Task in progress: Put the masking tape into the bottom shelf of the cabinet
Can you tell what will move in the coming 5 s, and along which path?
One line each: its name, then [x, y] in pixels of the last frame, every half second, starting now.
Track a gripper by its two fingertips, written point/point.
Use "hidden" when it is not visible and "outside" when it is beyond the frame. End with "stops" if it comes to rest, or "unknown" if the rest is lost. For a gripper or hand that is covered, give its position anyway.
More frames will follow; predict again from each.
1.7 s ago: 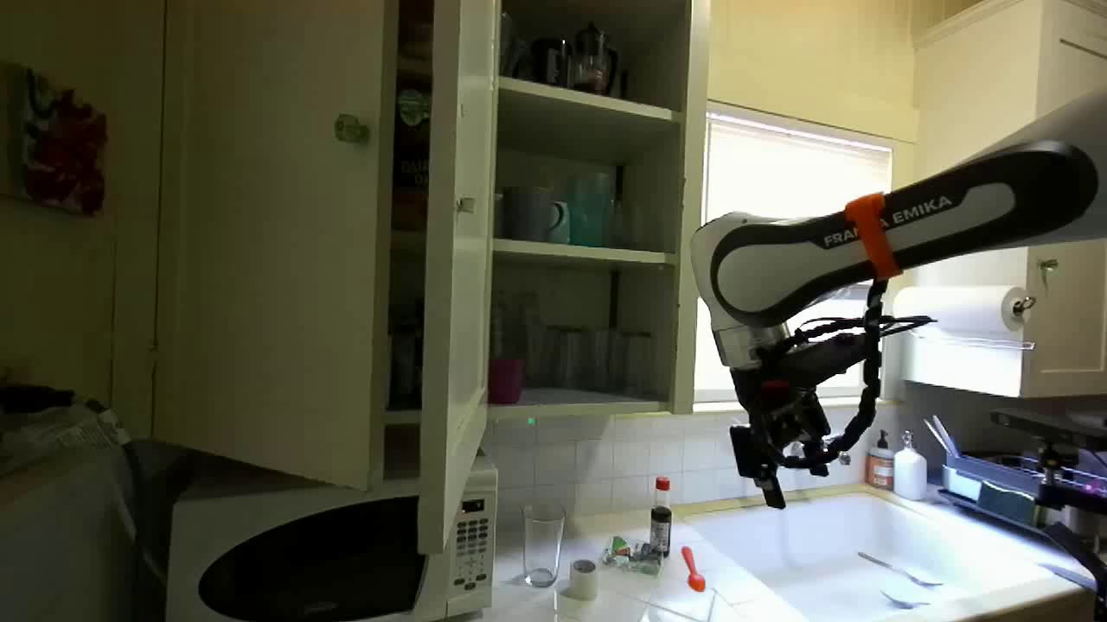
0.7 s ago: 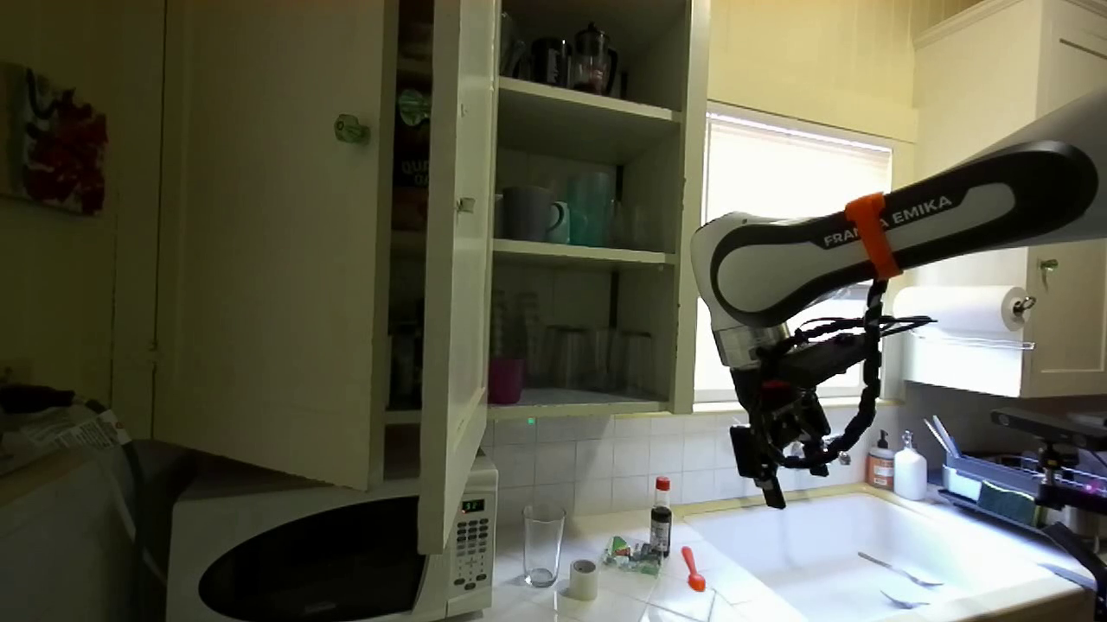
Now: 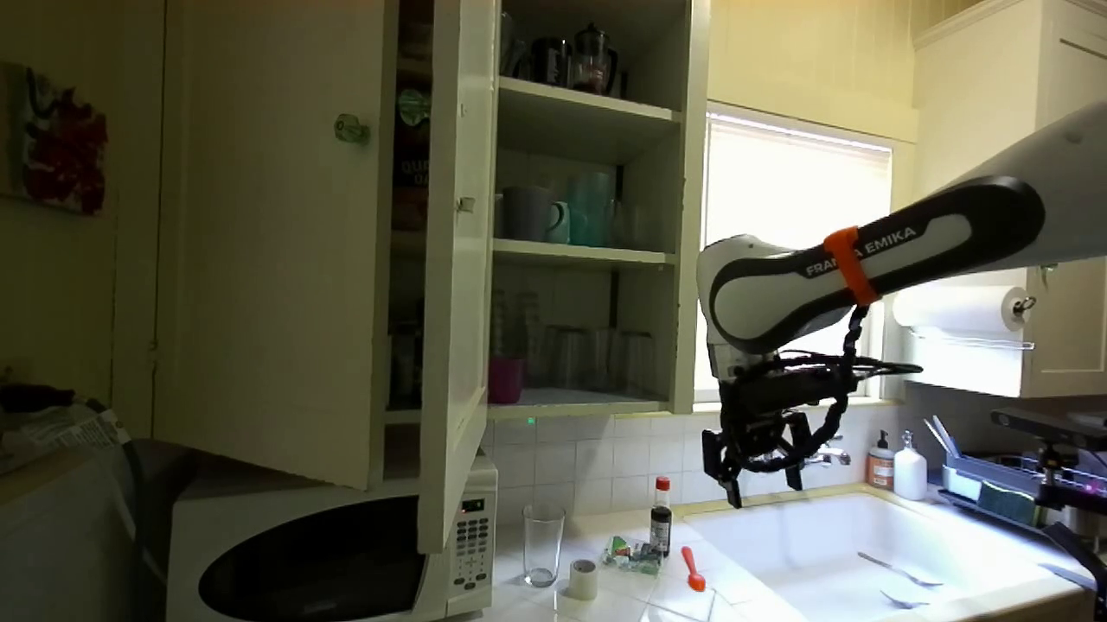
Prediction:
gripper: [795, 487]/[740, 505] [776, 533]/[722, 546] [766, 527]/[712, 537] [712, 534]/[662, 529] [668, 591]/[620, 594] [652, 583]/[606, 586] [615, 581]/[576, 594] [605, 563]/[571, 583] [597, 565]/[564, 585] [591, 567]/[556, 586] [600, 566]/[562, 578]

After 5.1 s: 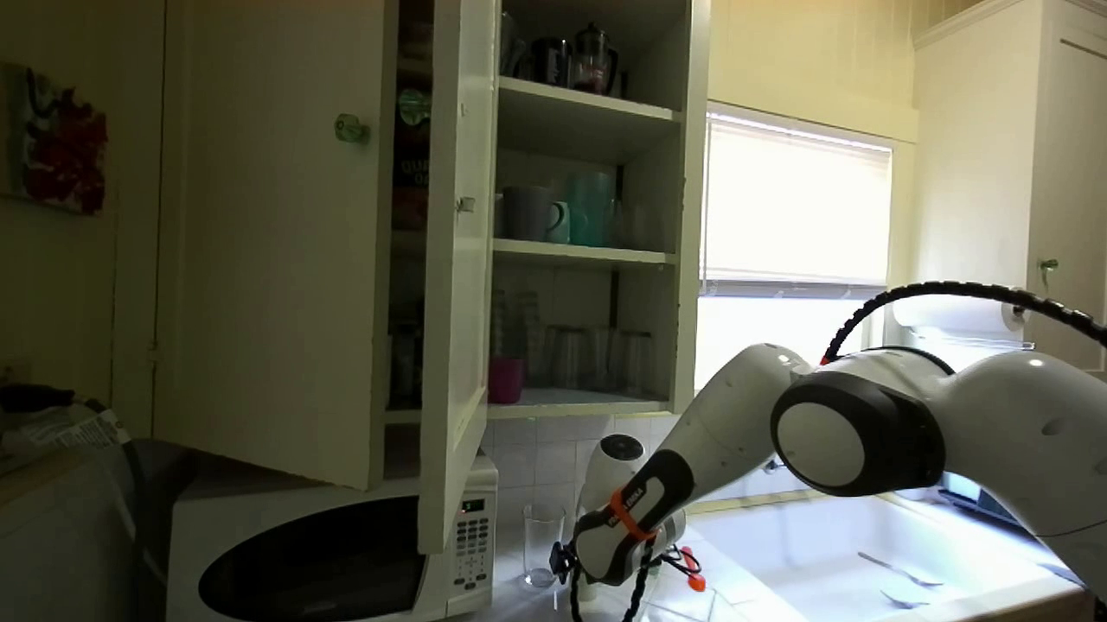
white masking tape roll: [583, 579] [577, 572] [574, 563] [587, 521] [593, 472] [596, 430] [609, 382] [611, 383] [586, 384] [571, 385] [571, 385]
gripper: [600, 568]/[564, 579] [594, 577]/[567, 582] [577, 562]/[549, 568] [602, 521]/[574, 527] [602, 473]/[573, 477] [610, 424]/[581, 429] [618, 382]/[591, 385] [622, 383]/[596, 386] [596, 383]/[571, 386] [586, 369]/[547, 371] [595, 337]/[554, 339]

